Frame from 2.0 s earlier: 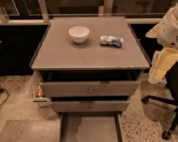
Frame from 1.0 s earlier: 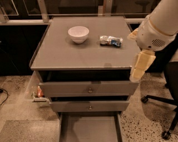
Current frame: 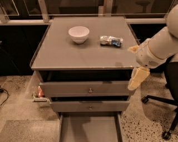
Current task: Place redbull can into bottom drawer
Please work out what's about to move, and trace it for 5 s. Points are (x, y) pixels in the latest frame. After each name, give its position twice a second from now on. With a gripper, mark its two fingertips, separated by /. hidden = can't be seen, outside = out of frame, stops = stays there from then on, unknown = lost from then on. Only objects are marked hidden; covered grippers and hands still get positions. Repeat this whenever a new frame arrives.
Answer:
robot gripper with yellow fingers: (131, 88)/(128, 50) (132, 90)/(130, 54) (131, 83)/(127, 52) (128, 75)/(124, 48) (128, 71)/(124, 47) (128, 68)/(124, 45) (129, 65)/(125, 42) (129, 62)/(126, 38) (127, 58)/(124, 34) (121, 52)/(119, 29) (116, 49)/(115, 26)

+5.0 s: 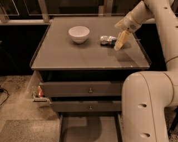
crumpled silver and blue Red Bull can: (112, 41) (112, 41) (112, 41) (112, 41) (112, 42) (112, 41) (112, 41) (118, 39) (124, 38) (139, 27) (150, 22)
robot gripper with yellow fingers: (116, 49)/(115, 26) (114, 49)/(115, 28) (113, 52)/(115, 31) (111, 49)/(113, 35) (110, 47)/(112, 37) (110, 46)/(112, 37) (110, 45)/(113, 37) (117, 44)/(119, 35) (123, 43)/(125, 33) (138, 34)/(140, 22) (147, 31)/(152, 15)

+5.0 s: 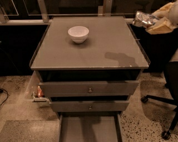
crumpled silver and blue Red Bull can: (150, 22) (150, 49) (145, 75) (137, 99) (129, 109) (121, 112) (111, 114) (107, 118) (106, 120) (104, 123) (102, 126)
robot gripper with yellow fingers: (147, 31)/(152, 15) (147, 59)/(151, 42) (142, 84)/(146, 68) (137, 109)/(138, 93) (129, 118)/(131, 104) (120, 119)/(123, 108) (110, 120)/(113, 111) (106, 124)/(110, 115) (105, 125)/(108, 116) (102, 129)/(107, 119) (101, 132)/(105, 122)

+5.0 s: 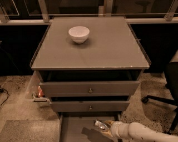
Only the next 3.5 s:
crumpled silver and blue Red Bull can: (102, 126) (103, 128) (104, 131) (102, 133) (99, 135) (97, 136) (96, 136) (96, 137)
robot gripper with yellow fingers: (101, 132)/(105, 122) (101, 133)/(105, 124) (102, 135)/(106, 126) (100, 138)/(104, 129) (98, 139)/(101, 131) (96, 140)/(99, 132) (95, 140)/(98, 132) (94, 141)/(97, 133)

